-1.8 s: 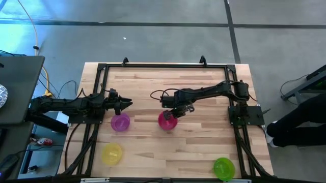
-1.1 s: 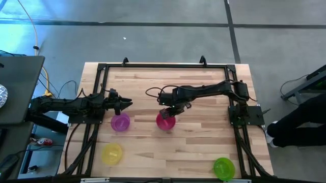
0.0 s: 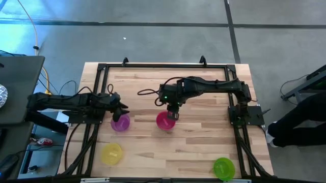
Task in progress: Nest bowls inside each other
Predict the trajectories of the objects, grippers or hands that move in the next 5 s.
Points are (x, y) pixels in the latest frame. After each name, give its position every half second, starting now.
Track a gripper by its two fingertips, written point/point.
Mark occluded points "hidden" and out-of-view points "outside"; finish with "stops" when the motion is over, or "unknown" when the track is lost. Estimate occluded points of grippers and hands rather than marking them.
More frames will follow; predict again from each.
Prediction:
purple bowl: (120, 122) (120, 122) (120, 122) (120, 122) (120, 122) (120, 122) (121, 122) (126, 121) (133, 118) (142, 115) (155, 115)
robot's left gripper: (128, 108)/(130, 112) (121, 107)/(121, 113) (108, 104)/(109, 110) (116, 108)/(117, 113) (123, 110)/(123, 115) (124, 111)/(123, 116) (126, 112)/(126, 115) (126, 113)/(126, 113) (133, 110)/(133, 110) (142, 105)/(142, 105) (156, 106)/(156, 107)
robot's right gripper: (169, 109)/(170, 105) (173, 102)/(173, 98) (172, 101)/(172, 96) (172, 101)/(172, 96) (173, 102)/(173, 98) (174, 109)/(174, 105) (186, 102)/(185, 97) (194, 96)/(194, 90) (194, 94)/(195, 89) (194, 94)/(195, 89) (196, 96)/(197, 91)

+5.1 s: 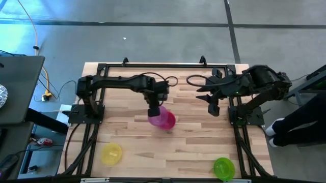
purple bowl: (158, 116) (165, 118) (165, 120) stops
robot's left gripper: (158, 106)/(158, 106) (165, 109)/(165, 109) (165, 110)/(165, 110) (165, 112)/(165, 112) (166, 109)/(166, 113) (150, 111)/(149, 116) (138, 116)/(136, 121) (124, 127)/(122, 132) (119, 140)/(116, 144) (122, 140)/(119, 146) (121, 143)/(118, 148)

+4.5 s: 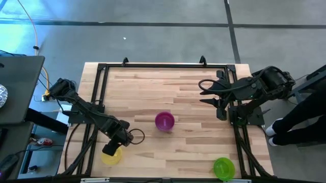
yellow bowl: (111, 154) (112, 154) (113, 155) (118, 151) (127, 139) (137, 128) (150, 115) (160, 117) (163, 119) (164, 119) (164, 121)
robot's left gripper: (122, 140)/(119, 146) (121, 143)/(118, 148) (121, 144)/(119, 147) (120, 145)/(120, 145) (125, 136)/(125, 136) (137, 120)/(137, 120) (149, 105)/(149, 105) (160, 108)/(160, 108) (163, 110)/(163, 110) (164, 110)/(164, 110) (164, 113)/(164, 113)

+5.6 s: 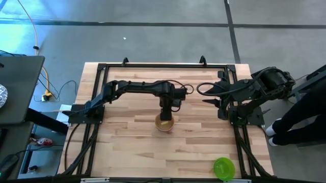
robot's left gripper: (167, 109)/(167, 112) (164, 105)/(163, 111) (164, 91)/(163, 98) (145, 88)/(144, 95) (138, 92)/(137, 99) stops
robot's right gripper: (203, 100)/(203, 95) (208, 104)/(208, 99) (209, 105)/(210, 100) (216, 107)/(216, 103) (226, 127)/(226, 124) (232, 140)/(231, 136) (229, 148)/(229, 144) (225, 159)/(226, 154) (224, 161)/(224, 156) (224, 161)/(224, 157) (221, 159)/(221, 159)

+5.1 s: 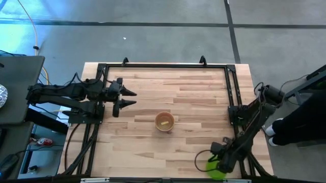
green bowl: (216, 168) (202, 159) (190, 153) (178, 137) (170, 121) (167, 116) (165, 116) (165, 118) (165, 120) (166, 121) (168, 120)
robot's left gripper: (137, 95)/(137, 101) (128, 93)/(128, 100) (126, 95)/(125, 102) (124, 97)/(124, 103) (125, 98)/(125, 104) (126, 98)/(125, 104) (128, 100)/(127, 106) stops
robot's right gripper: (219, 158)/(219, 158) (207, 151)/(207, 151) (196, 146)/(196, 146) (185, 131)/(185, 131) (179, 119)/(179, 119) (176, 115)/(176, 115) (174, 117)/(174, 117) (174, 119)/(174, 119) (173, 122)/(173, 122) (176, 122)/(176, 122) (177, 121)/(177, 121)

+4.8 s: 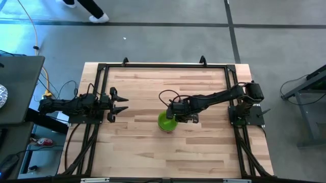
robot's left gripper: (129, 101)/(128, 107) (129, 101)/(128, 107) (129, 101)/(128, 107) (129, 101)/(129, 108) (129, 101)/(129, 108) (129, 101)/(129, 108) (128, 97)/(129, 102) (127, 91)/(127, 96) (125, 87)/(126, 91) stops
robot's right gripper: (177, 121)/(177, 121) (178, 119)/(178, 119) (176, 118)/(176, 118) (177, 119)/(177, 119) (174, 118)/(178, 118) (168, 114)/(172, 114) (166, 105)/(168, 100) (186, 93)/(188, 88) (221, 79)/(223, 74) (235, 70)/(238, 66) (242, 64)/(246, 61)

